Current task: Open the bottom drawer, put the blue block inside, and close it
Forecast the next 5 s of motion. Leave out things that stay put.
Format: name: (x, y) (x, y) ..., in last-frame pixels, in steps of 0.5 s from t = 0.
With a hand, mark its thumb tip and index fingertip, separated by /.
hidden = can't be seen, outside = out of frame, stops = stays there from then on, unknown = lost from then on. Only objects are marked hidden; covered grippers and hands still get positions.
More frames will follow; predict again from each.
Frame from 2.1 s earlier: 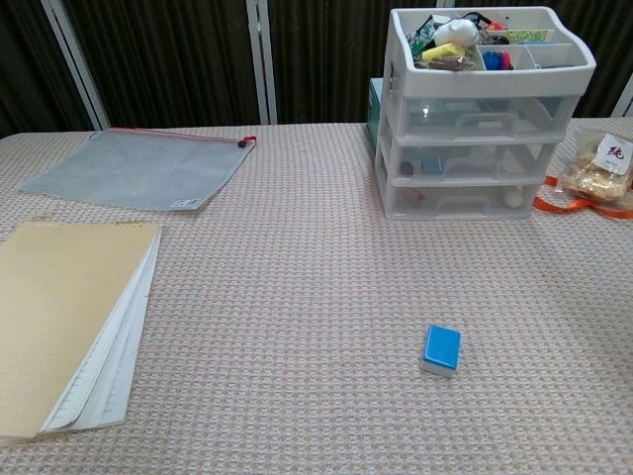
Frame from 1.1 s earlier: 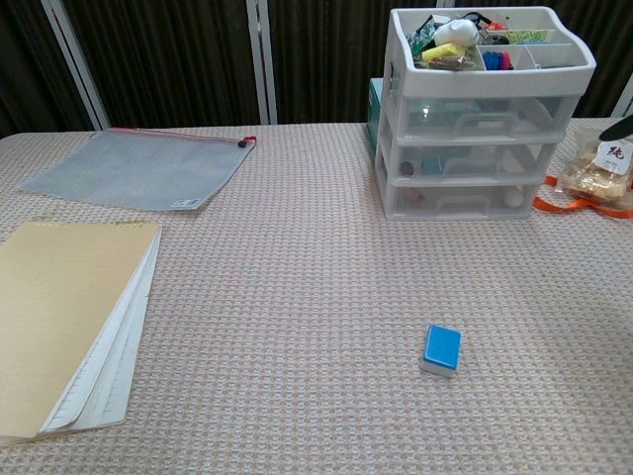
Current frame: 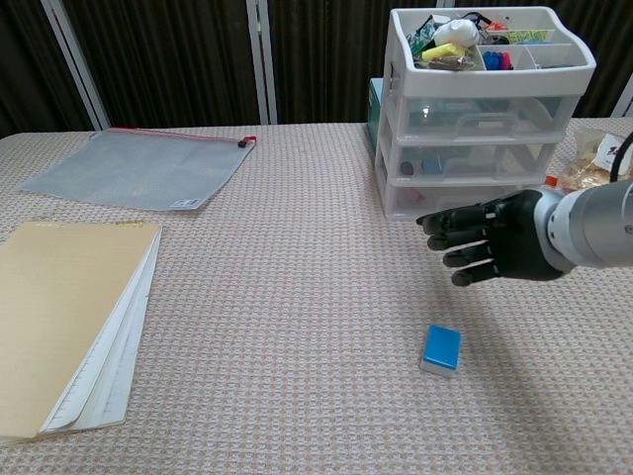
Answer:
clear plastic drawer: (458, 188) (458, 188) (458, 188) (458, 188) (458, 189) (457, 192) (456, 197) (459, 210) stops
small pink trinket: (412, 195) (412, 195) (412, 195) (412, 195) (412, 196) (410, 200) (408, 205) (409, 217) stops
black and silver robot hand: (416, 221)/(425, 227) (440, 211)/(436, 210) (452, 209)/(448, 206) (443, 210)/(445, 201) (442, 207)/(450, 197) (440, 212)/(451, 204) (437, 218)/(450, 208) (441, 233)/(457, 226) (443, 226)/(458, 222) (478, 214)/(483, 199) (530, 223)/(526, 195)

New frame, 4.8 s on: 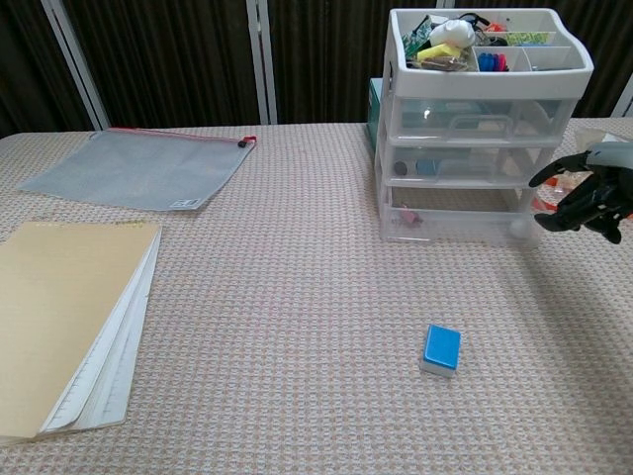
blue block: (440, 350) (440, 350) (440, 350) (440, 350) (440, 350) (440, 350) (440, 350) (440, 350) (440, 350) (442, 339) (441, 335)
clear plastic drawer: (459, 210) (459, 210) (458, 213) (460, 224) (464, 233) stops
small white ball: (519, 229) (520, 229) (518, 230) (513, 234) (510, 248) (521, 256) stops
small pink trinket: (409, 217) (409, 217) (408, 220) (407, 229) (408, 238) stops
black and silver robot hand: (535, 217)/(530, 185) (523, 233)/(519, 211) (518, 241)/(513, 227) (524, 248)/(517, 236) (515, 268)/(508, 230) (500, 309)/(482, 235) (472, 368)/(450, 278) (452, 382)/(438, 307) (439, 373)/(432, 306) (445, 358)/(441, 302) (443, 354)/(443, 314)

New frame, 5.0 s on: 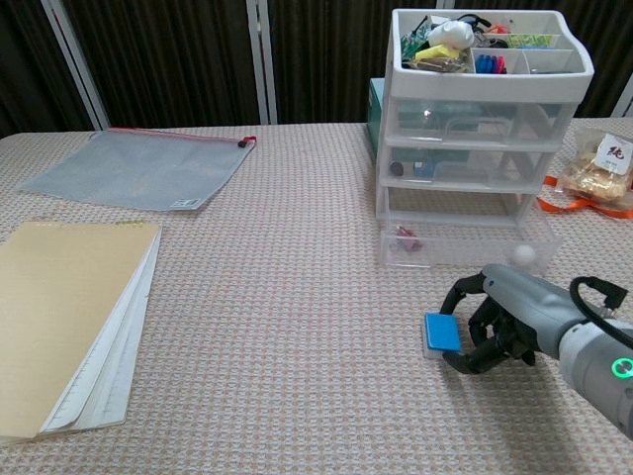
blue block: (441, 335) (442, 303) (478, 212) (480, 235) (479, 245) (479, 245) (479, 245) (479, 245) (478, 240) (473, 226) (470, 206)
clear plastic drawer: (465, 236) (465, 236) (465, 236) (465, 236) (465, 236) (465, 236) (465, 236) (465, 236) (463, 230) (458, 214) (455, 195)
small pink trinket: (408, 239) (408, 239) (408, 239) (408, 239) (408, 239) (408, 239) (408, 239) (408, 239) (407, 235) (406, 222) (406, 204)
black and silver robot hand: (443, 354)/(443, 314) (444, 321)/(445, 282) (479, 228)/(485, 195) (490, 231)/(506, 165) (490, 222)/(491, 162) (524, 266)/(474, 197) (536, 281)/(462, 240) (519, 284)/(450, 267) (516, 277)/(457, 265) (523, 262)/(471, 249) (534, 242)/(489, 228)

